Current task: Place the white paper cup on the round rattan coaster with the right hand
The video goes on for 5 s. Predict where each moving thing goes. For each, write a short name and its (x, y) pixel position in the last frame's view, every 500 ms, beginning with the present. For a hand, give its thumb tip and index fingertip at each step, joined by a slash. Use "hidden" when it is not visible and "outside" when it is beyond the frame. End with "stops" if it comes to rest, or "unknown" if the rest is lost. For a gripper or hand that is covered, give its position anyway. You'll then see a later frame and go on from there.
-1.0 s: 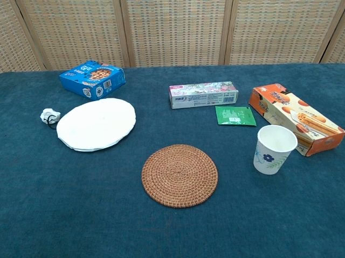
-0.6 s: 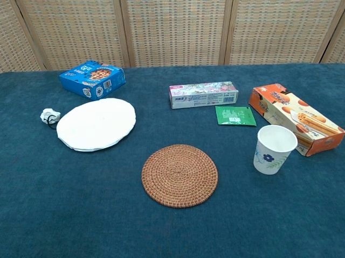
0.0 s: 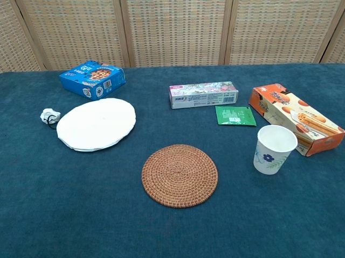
white paper cup with flower print: (274, 149) (274, 149) (274, 149) (274, 149) (273, 149) (269, 150) (233, 152) (195, 156) (191, 151) stops
right robot hand: outside outside (333, 161)/(301, 106) (297, 164)/(264, 115) (292, 164)/(263, 123) (282, 165)/(261, 133) (244, 168)/(224, 137) (205, 170)/(187, 139) (201, 169)/(173, 123) (255, 152)/(221, 96) (344, 144)/(322, 88)

